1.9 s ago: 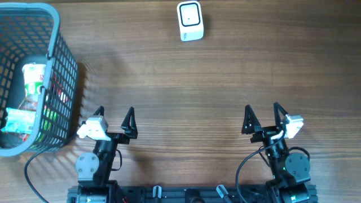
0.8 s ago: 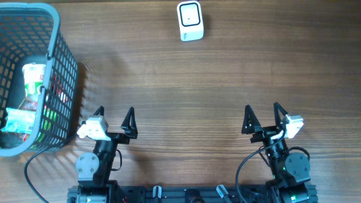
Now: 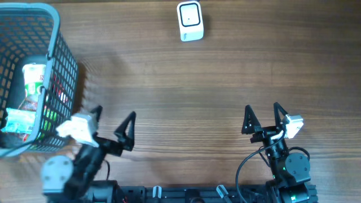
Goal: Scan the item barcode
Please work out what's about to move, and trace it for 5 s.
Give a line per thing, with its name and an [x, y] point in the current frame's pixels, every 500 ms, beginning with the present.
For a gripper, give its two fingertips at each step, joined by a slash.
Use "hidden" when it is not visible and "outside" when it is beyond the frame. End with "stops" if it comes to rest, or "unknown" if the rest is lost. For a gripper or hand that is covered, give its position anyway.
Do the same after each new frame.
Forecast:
white and green noodle cup: [34, 82] hidden [34, 82] [34, 82] [33, 77] [85, 82] [151, 90] [216, 98] stops
left gripper: [100, 106]/[134, 112] [98, 39]/[114, 39] [20, 45]/[38, 43] [20, 64]/[38, 64] [23, 67]/[41, 68] [75, 75]/[95, 77] [141, 85]/[162, 89] [208, 95]/[230, 100] [59, 81]/[68, 81] [15, 96]/[20, 85] [29, 117]/[37, 97]

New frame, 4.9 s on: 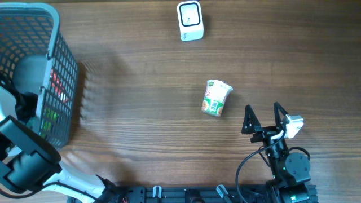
green snack bag: [35, 118] [35, 118] [37, 116] [38, 114] [38, 114] [35, 110] [24, 61] [75, 69] [142, 92] [182, 107] [182, 107]
light teal packet: [20, 121] [20, 121] [22, 120] [23, 119] [23, 119] hidden [20, 63] [72, 77] [138, 94] [177, 104] [177, 104]
left gripper: [29, 117]/[37, 97] [29, 117]/[37, 98] [31, 112]/[36, 96] [32, 108]/[35, 95] [32, 107]/[35, 95] [30, 103]/[33, 92] [19, 68]/[24, 58] [62, 52]/[64, 40] [119, 43]/[118, 28] [112, 47]/[113, 33] [33, 71]/[42, 62]

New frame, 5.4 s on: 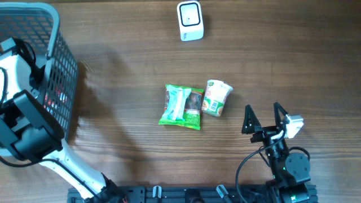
red Nescafe stick sachet: [58, 86] [58, 86] [57, 83] [55, 80] [55, 80] hidden hidden [125, 69] stops
small pink pack: [45, 103] [45, 103] [46, 103] [47, 103] [47, 104] [49, 109] [49, 109] [49, 109] [49, 109] [49, 109] [74, 73]
left gripper: [45, 86]/[55, 76] [45, 85]/[54, 76] [47, 83]/[55, 76] [50, 82]/[55, 76] [48, 81]/[52, 77] [39, 82]/[41, 76] [45, 67]/[40, 57] [51, 52]/[38, 37] [32, 100]/[36, 81] [45, 113]/[50, 97] [69, 80]/[73, 63]

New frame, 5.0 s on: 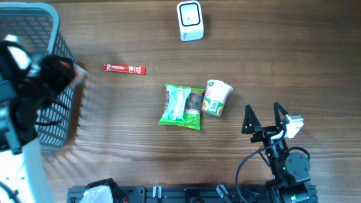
small pink pack: [74, 73] [145, 118] [141, 120] stops
left gripper: [69, 80]/[73, 63] [146, 121]/[151, 107] [104, 45]/[89, 24] [92, 46]/[74, 24] stops
right gripper: [248, 105]/[276, 103] [248, 105]/[276, 103] [248, 105]/[276, 103] [248, 105]/[276, 103] [248, 105]/[275, 103] [250, 98]/[275, 98] [235, 83]/[264, 90] [212, 87]/[241, 96] [209, 91]/[233, 100] [208, 90]/[230, 99] [207, 90]/[229, 98]

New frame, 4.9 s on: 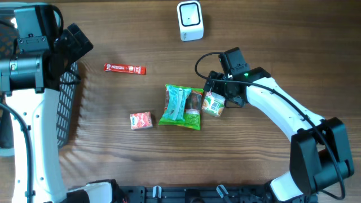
white and green noodle cup: [217, 99] [218, 97] [227, 83] [234, 77] [234, 76] [228, 75] [222, 73] [220, 73] [223, 74] [220, 73] [221, 69]
right gripper: [207, 90]/[229, 98] [209, 90]/[229, 97] [217, 81]/[238, 84] [221, 79]/[250, 84] [216, 82]/[258, 87] [214, 83]/[245, 85] [212, 83]/[232, 83] [215, 78]/[229, 79] [223, 67]/[236, 72] [215, 65]/[229, 70] [214, 63]/[228, 69]

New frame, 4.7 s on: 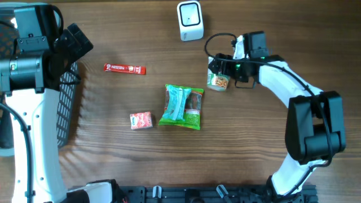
white and green noodle cup: [219, 73] [222, 66] [224, 64] [222, 73] [223, 67] [231, 20] [232, 22] [234, 23] [236, 26] [238, 29] [274, 55]
right gripper: [210, 67]/[227, 71] [218, 60]/[230, 66] [222, 58]/[232, 65] [219, 68]/[229, 74] [218, 61]/[228, 67] [224, 14]/[234, 21] [215, 13]/[230, 17] [207, 12]/[226, 13] [218, 22]/[233, 19] [230, 32]/[241, 26] [269, 58]/[278, 50]

